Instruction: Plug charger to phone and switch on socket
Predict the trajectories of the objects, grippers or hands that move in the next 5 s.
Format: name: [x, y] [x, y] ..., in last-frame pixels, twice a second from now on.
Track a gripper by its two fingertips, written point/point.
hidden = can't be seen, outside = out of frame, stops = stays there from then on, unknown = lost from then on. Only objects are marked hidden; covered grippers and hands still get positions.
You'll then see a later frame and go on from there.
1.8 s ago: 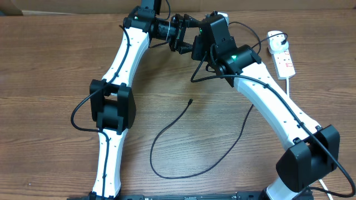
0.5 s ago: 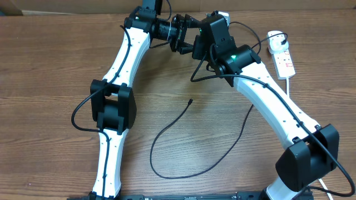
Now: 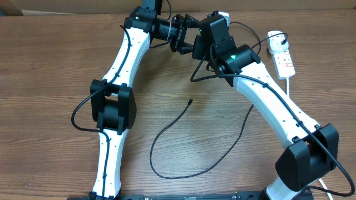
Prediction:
Galaxy smartphone: hidden hidden hidden hidden hidden hidden [230, 37] [230, 36] [230, 34] [229, 30] [228, 29]
robot's left gripper: [202, 46]/[207, 28] [202, 46]/[207, 28] [202, 46]/[207, 28] [202, 47]/[207, 27] [200, 49]/[209, 24] [193, 44]/[204, 22] [179, 20]/[186, 4] [177, 14]/[178, 3] [157, 15]/[171, 1] [144, 30]/[167, 23] [144, 46]/[170, 43]
robot's right gripper: [201, 43]/[206, 44] [202, 44]/[206, 44] [202, 44]/[205, 44] [203, 44]/[205, 44] [204, 45]/[205, 45] [212, 45]/[212, 45] [231, 42]/[231, 42] [239, 40]/[239, 40] [238, 40]/[238, 40] [235, 33]/[235, 33] [235, 33]/[235, 33]

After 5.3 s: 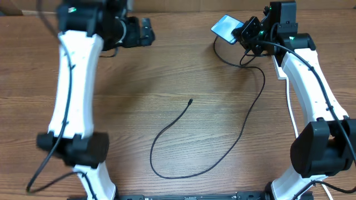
Galaxy smartphone: [228, 29] [216, 26] [209, 16] [192, 10] [182, 7] [175, 7] [173, 7] stops
robot's left gripper: [122, 43]/[152, 38] [154, 29]/[175, 23] [168, 22]/[181, 9] [169, 21]/outside [168, 16]/outside [170, 11]/outside [171, 8]/outside stops
robot's right gripper: [234, 34]/[234, 34] [224, 31]/[224, 31] [214, 22]/[214, 22] [197, 17]/[197, 17] [191, 13]/[191, 13] [183, 15]/[183, 15] [182, 15]/[182, 15] [181, 14]/[181, 15] [177, 15]/[177, 15] stops

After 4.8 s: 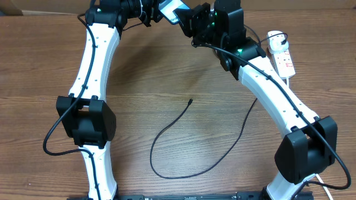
Galaxy smartphone: [171, 7] [171, 6] [171, 6] [171, 5] [171, 5] [169, 11] [168, 13] [163, 12] [153, 16] [146, 22] [131, 34]
robot's left gripper: [172, 6]/outside [172, 5]/outside [172, 4]/outside [173, 3]/[173, 2] [172, 2]/[172, 2] [166, 5]/[166, 5] [165, 5]/[165, 5] outside outside [148, 9]/[148, 9] [130, 21]/[130, 21]
robot's right gripper: [177, 14]/[177, 14] [178, 14]/[178, 14] [178, 14]/[178, 14] [178, 14]/[178, 17] [175, 9]/[180, 27] [183, 13]/[195, 35] [217, 36]/[234, 54] [225, 48]/[246, 63] [226, 46]/[246, 61] [225, 45]/[246, 61] [206, 58]/[226, 69]

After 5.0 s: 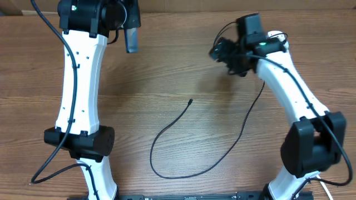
Galaxy smartphone: [131, 32] [130, 48] [131, 48] [131, 48] [131, 48] [131, 48] [131, 48] [131, 48] [131, 45] [142, 33] [153, 21]
black charger cable: [222, 104] [222, 104] [222, 104] [222, 104] [222, 104] [222, 104] [222, 104] [223, 103] [224, 103] [222, 98] [222, 96]
robot's left gripper: [130, 19]/[130, 19] [131, 36]/[131, 36] [131, 36]/[132, 36] [131, 36]/[132, 36] [131, 36]/[132, 36] [131, 36]/[132, 36] [131, 36]/[132, 36] [131, 36]/[132, 36] [131, 35]/[132, 35] [143, 25]/[143, 25] [156, 6]/[156, 6]
robot's right gripper: [209, 56]/[228, 67] [190, 86]/[209, 93] [186, 99]/[199, 105] [186, 102]/[194, 107] [186, 106]/[192, 108] [187, 106]/[190, 107] [187, 106]/[189, 107] [190, 104]/[190, 104] [189, 103]/[189, 103] [175, 82]/[175, 82] [169, 81]/[169, 81]

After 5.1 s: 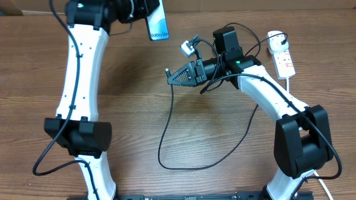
Galaxy smartphone: [156, 18] [149, 16] [152, 17] [157, 19] [159, 20] [159, 20] [159, 20] [160, 21] [165, 21] stops
black charger cable: [222, 96] [221, 93] [221, 91] [221, 89] stops
robot's left gripper: [154, 2]/[154, 2] outside outside [160, 0]/[160, 0] [161, 3]/[161, 3] [161, 3]/[161, 3] [162, 3]/[162, 3] [163, 4]/[163, 3] [168, 4]/[168, 4] stops
robot's right gripper: [170, 82]/[170, 82] [172, 71]/[172, 71] [171, 67]/[171, 67] [170, 63]/[170, 63] [170, 58]/[170, 58] [168, 59]/[168, 59] stops

